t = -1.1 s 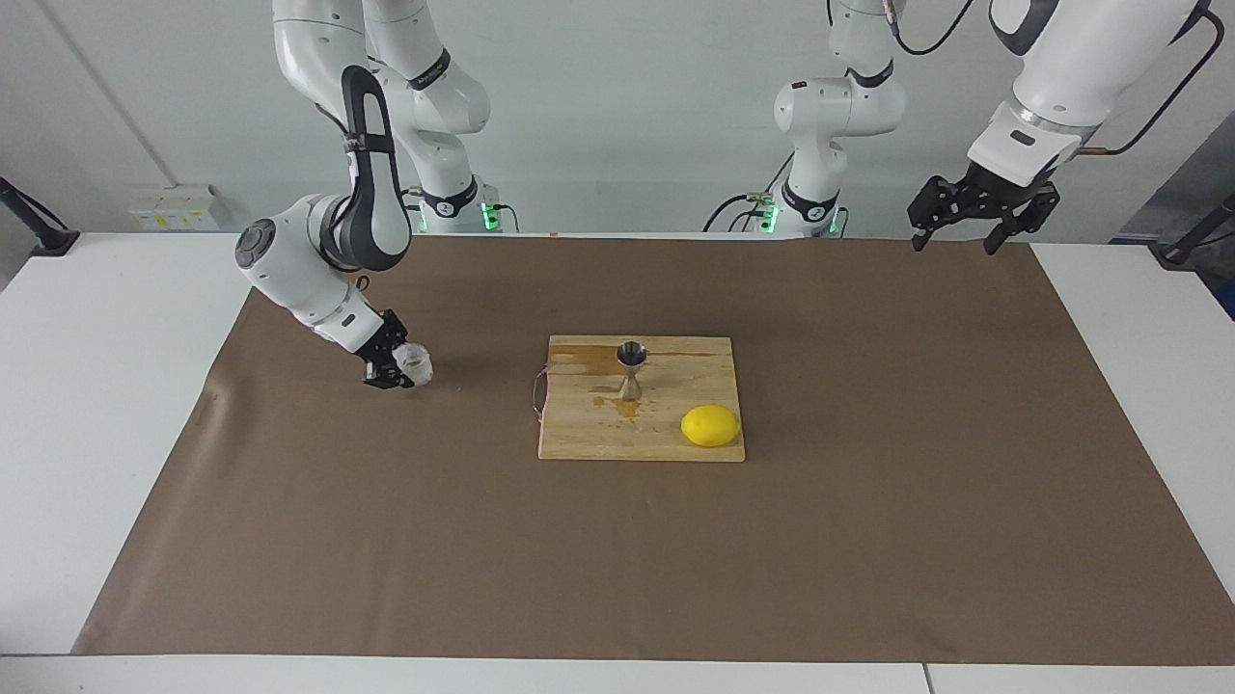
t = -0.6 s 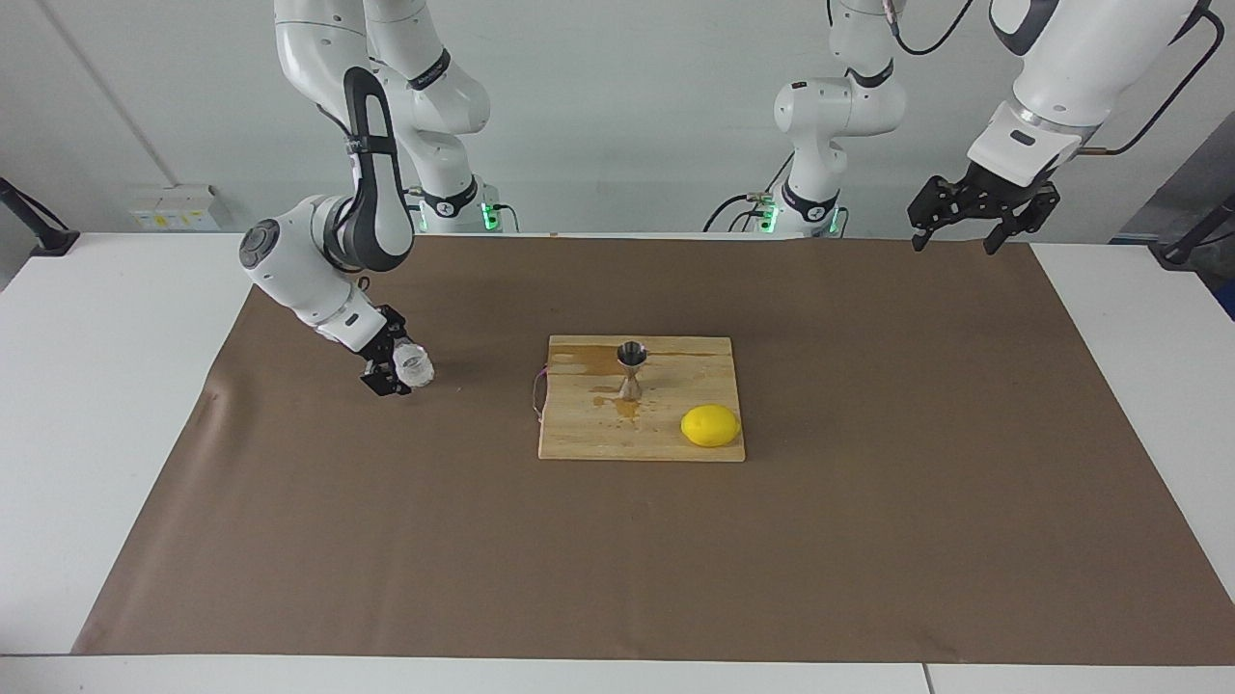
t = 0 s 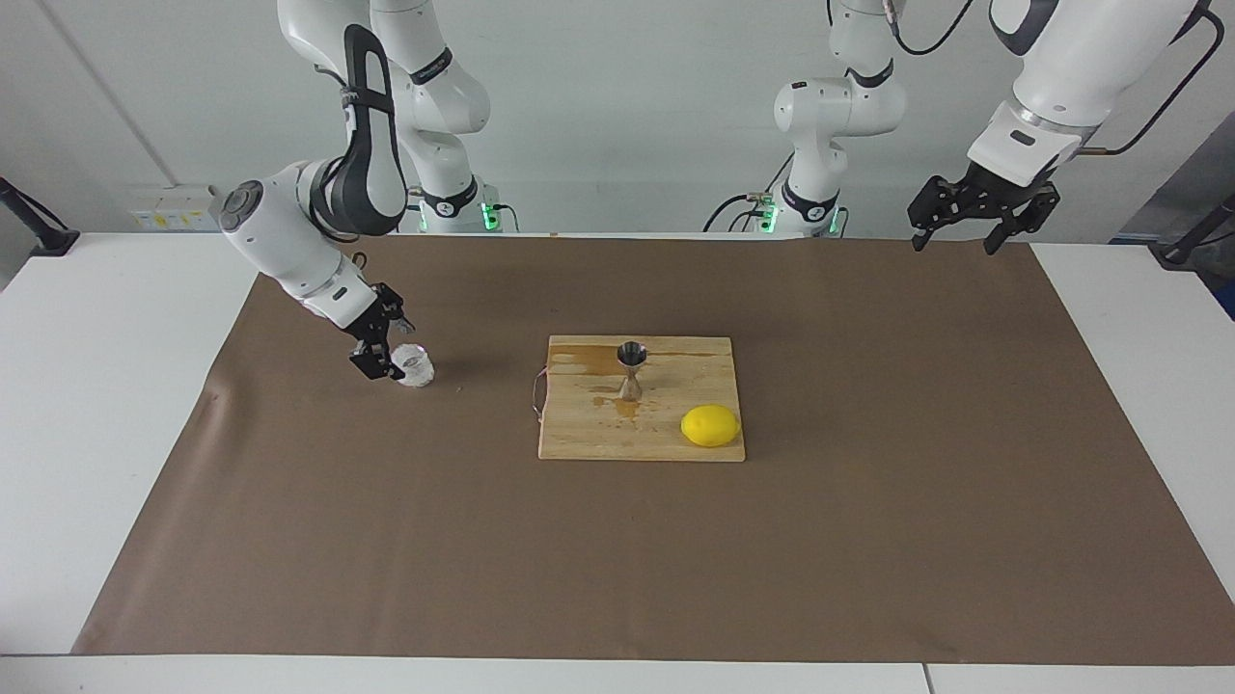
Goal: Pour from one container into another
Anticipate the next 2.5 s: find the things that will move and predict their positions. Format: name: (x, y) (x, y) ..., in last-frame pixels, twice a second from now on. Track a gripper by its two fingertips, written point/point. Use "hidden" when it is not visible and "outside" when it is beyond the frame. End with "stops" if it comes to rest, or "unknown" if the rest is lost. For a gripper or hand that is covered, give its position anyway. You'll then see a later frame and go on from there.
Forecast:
robot's right gripper: (401, 375)/(410, 333) (370, 339)/(400, 294) (324, 319)/(383, 283) (297, 303)/(374, 290) (322, 268)/(388, 277) (329, 255)/(393, 265)

